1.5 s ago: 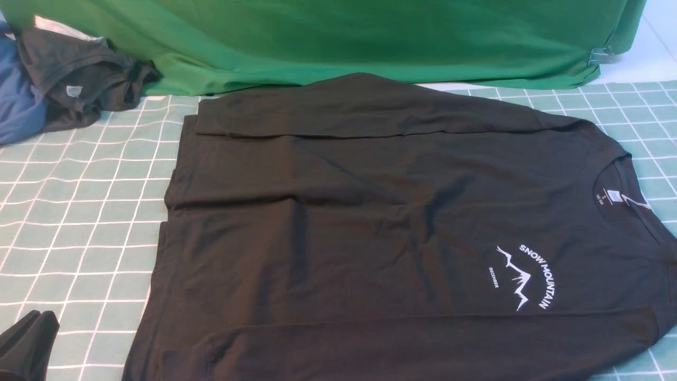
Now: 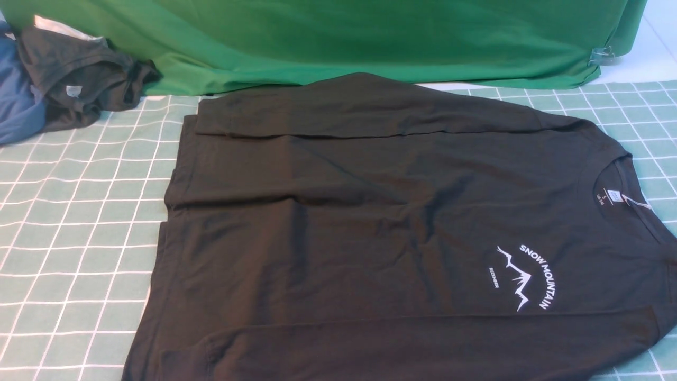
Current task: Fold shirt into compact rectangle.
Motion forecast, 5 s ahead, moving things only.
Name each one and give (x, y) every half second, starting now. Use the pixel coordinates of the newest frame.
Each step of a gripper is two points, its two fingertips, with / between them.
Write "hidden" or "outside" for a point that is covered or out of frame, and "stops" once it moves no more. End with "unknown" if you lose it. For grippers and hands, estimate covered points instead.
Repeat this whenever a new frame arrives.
black long-sleeve shirt: (394, 239) (394, 239) (394, 239) (394, 239) (394, 239) (394, 239) (393, 238) (390, 233) (385, 225) stops
robot's left gripper: outside outside (135, 342)/(135, 342) (169, 358)/(173, 359) (161, 354)/(169, 354) (154, 358)/(198, 362) outside (158, 257)/(159, 257) (158, 174)/(158, 174) (173, 161)/(175, 161) (181, 132)/(207, 139)
robot's right gripper: outside outside outside (649, 281)/(651, 280) (646, 281)/(648, 280) (645, 277)/(647, 276) (645, 275)/(647, 274) (644, 273)/(647, 272) (643, 272)/(647, 271) (640, 282)/(646, 280) (637, 285)/(644, 283)

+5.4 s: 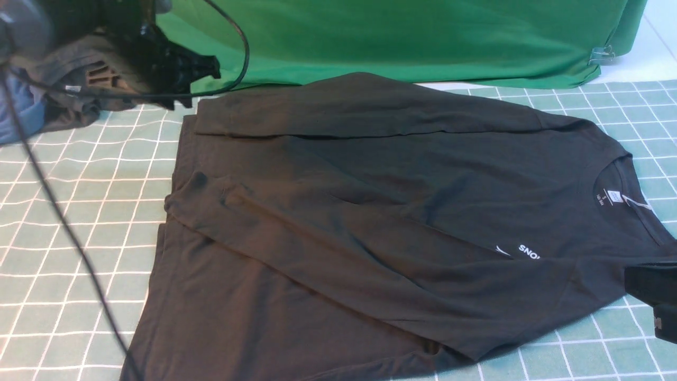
black long-sleeve shirt: (383, 224) (383, 224) (383, 224) (383, 225) (382, 227) (380, 233) (379, 236) (379, 237) (379, 237) (378, 240) (376, 244)
robot's left gripper: (179, 102)/(189, 101) (191, 123)/(211, 120) (200, 124)/(216, 122) (205, 114)/(206, 114) (193, 91)/(194, 91) (191, 187)/(192, 187) (192, 301)/(196, 300) (132, 363)/(177, 360) outside (123, 367)/(124, 367) (90, 356)/(91, 356)
robot's right gripper: (633, 281)/(642, 278) (632, 282)/(641, 280) (632, 281)/(641, 279) (634, 281)/(643, 278) outside outside outside outside outside (669, 256)/(673, 255) (527, 339)/(545, 314)

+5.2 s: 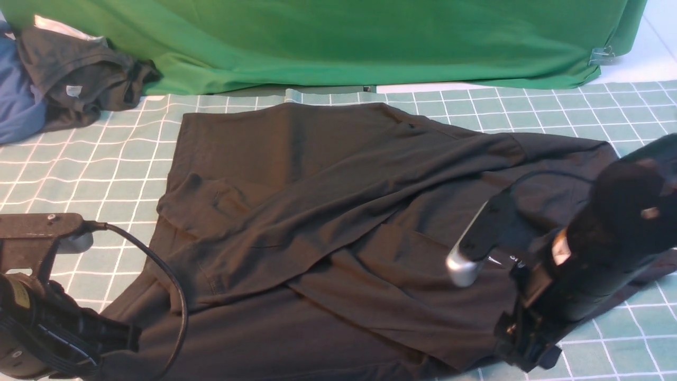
black long-sleeve shirt: (376, 246) (376, 247) (384, 262) (389, 232) (388, 211) (390, 193) (397, 193) stops
robot's left gripper: (90, 355)/(90, 355) (100, 344)/(101, 344) (89, 341)/(90, 340) (108, 209)/(109, 209) (147, 104)/(148, 103) (181, 95)/(182, 94) (171, 103)/(180, 100) (222, 109)/(230, 107) (350, 171)/(350, 171) (330, 129)/(331, 129) (265, 89)/(265, 89)
robot's right gripper: (506, 353)/(526, 311) (502, 355)/(509, 336) (547, 364)/(549, 361) (559, 281)/(561, 279) (532, 176)/(534, 174) (484, 141)/(486, 140) (467, 126)/(478, 114) (447, 94)/(448, 94) (451, 117)/(452, 116) (455, 99)/(456, 98) (507, 88)/(509, 87)

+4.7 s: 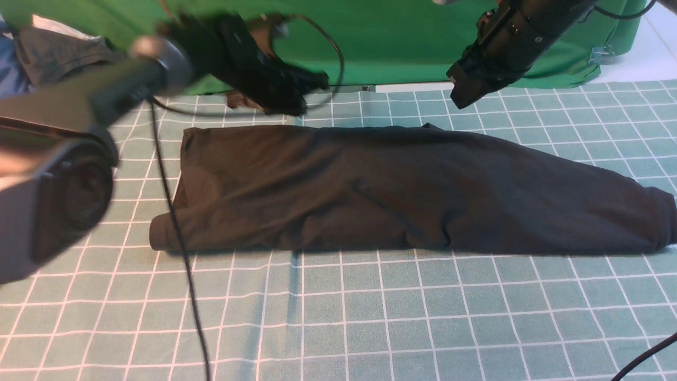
black long-sleeve shirt: (400, 193) (398, 194) (395, 195) (394, 196) (394, 195) (396, 194) (396, 194) (400, 193) (413, 193) (433, 191) (450, 188)
robot's left gripper: (306, 109)/(306, 109) (248, 100)/(248, 100) (239, 227)/(239, 227) (211, 236)/(212, 236) (212, 236)/(213, 236) (212, 237)/(213, 237) (214, 228)/(215, 229) (181, 164)/(182, 164) (154, 140)/(156, 140) (151, 143)/(152, 143) (143, 148)/(145, 148)
robot's right gripper: (457, 100)/(458, 100) (571, 105)/(572, 104) (670, 176)/outside (640, 194)/(673, 200) (638, 200)/(645, 201) (654, 175)/(657, 175) (644, 170)/outside (612, 195)/(656, 198) (614, 208)/(624, 207) outside (647, 81)/(653, 81)

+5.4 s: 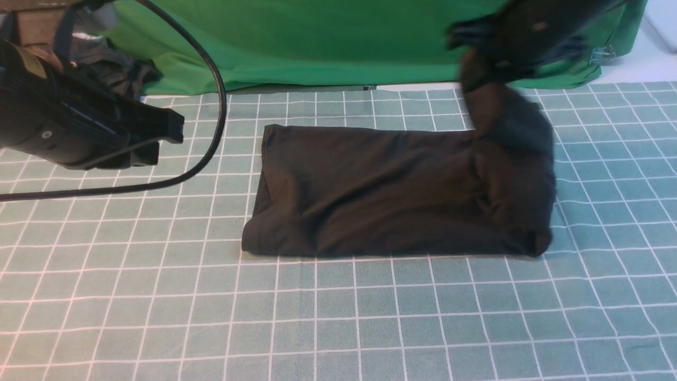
black long-sleeve shirt: (411, 186) (380, 191) (376, 193) (375, 194) (374, 194) (374, 194) (373, 194) (373, 194) (363, 195) stops
robot's left gripper: (146, 152)/(147, 152) (153, 151)/(154, 151) (154, 147)/(155, 147) (182, 156)/(183, 156) (294, 153)/(295, 153) (281, 209)/(282, 209) (268, 205)/(269, 205) (337, 159)/(338, 159) (294, 229)/(295, 229) (291, 180)/(292, 180) (257, 223)/(258, 223)
robot's right gripper: (464, 85)/(470, 85) (326, 134)/(333, 135) (281, 137)/(315, 148) (429, 93)/(435, 92) (524, 124)/(526, 123) (510, 127)/(512, 126) (478, 134)/(480, 134) (471, 162)/(473, 161) (467, 181)/(468, 181) (417, 174)/(419, 174) (423, 231)/(425, 231)

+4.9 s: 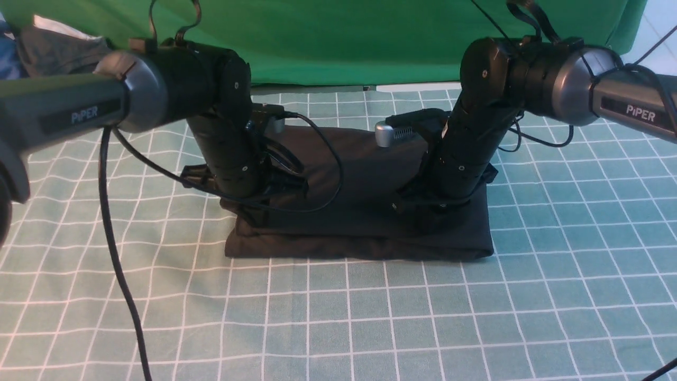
black long-sleeve shirt: (363, 195) (363, 195) (363, 195) (363, 195) (363, 195) (344, 204) (321, 217) (302, 227) (300, 228) stops
robot's left gripper: (259, 222)/(260, 222) (261, 194)/(262, 194) (249, 237)/(250, 237) (184, 195)/(185, 196) (218, 230)/(243, 233) (234, 246)/(255, 251) (214, 237)/(216, 237) (166, 286)/(169, 287) (143, 271)/(175, 276) (65, 198)/(66, 198) outside
robot's right gripper: (420, 230)/(421, 230) (416, 204)/(417, 204) (431, 244)/(432, 244) (485, 153)/(486, 153) (494, 138)/(495, 137) (492, 136)/(494, 135) (517, 130)/(519, 129) (562, 105)/(564, 104) outside outside outside

